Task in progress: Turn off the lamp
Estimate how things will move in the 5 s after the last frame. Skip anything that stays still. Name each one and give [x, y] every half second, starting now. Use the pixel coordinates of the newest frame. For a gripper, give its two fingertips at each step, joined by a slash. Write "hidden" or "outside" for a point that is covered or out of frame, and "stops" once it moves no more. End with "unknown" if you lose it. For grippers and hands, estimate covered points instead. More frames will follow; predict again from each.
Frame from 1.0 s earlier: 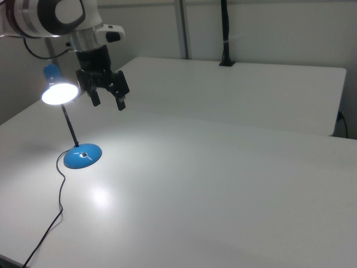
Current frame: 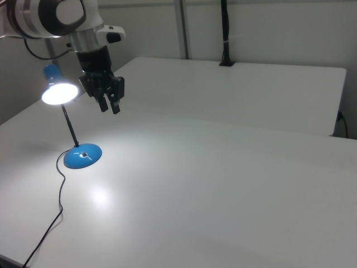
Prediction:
gripper: [118, 112]/[106, 110] [112, 112]/[112, 112] [110, 117]/[109, 117] [98, 135]/[98, 135] [92, 145]/[92, 145] [88, 150]/[87, 151] [88, 153]/[88, 154] [88, 155]/[88, 155] [87, 156]/[87, 156] [89, 152]/[89, 152] [84, 152]/[83, 152]

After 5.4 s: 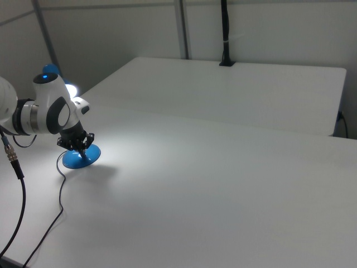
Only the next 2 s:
gripper: [84, 155]/[84, 155] [85, 155]/[84, 156] [95, 166]/[95, 166] [115, 145]/[115, 145] [120, 126]/[119, 126]

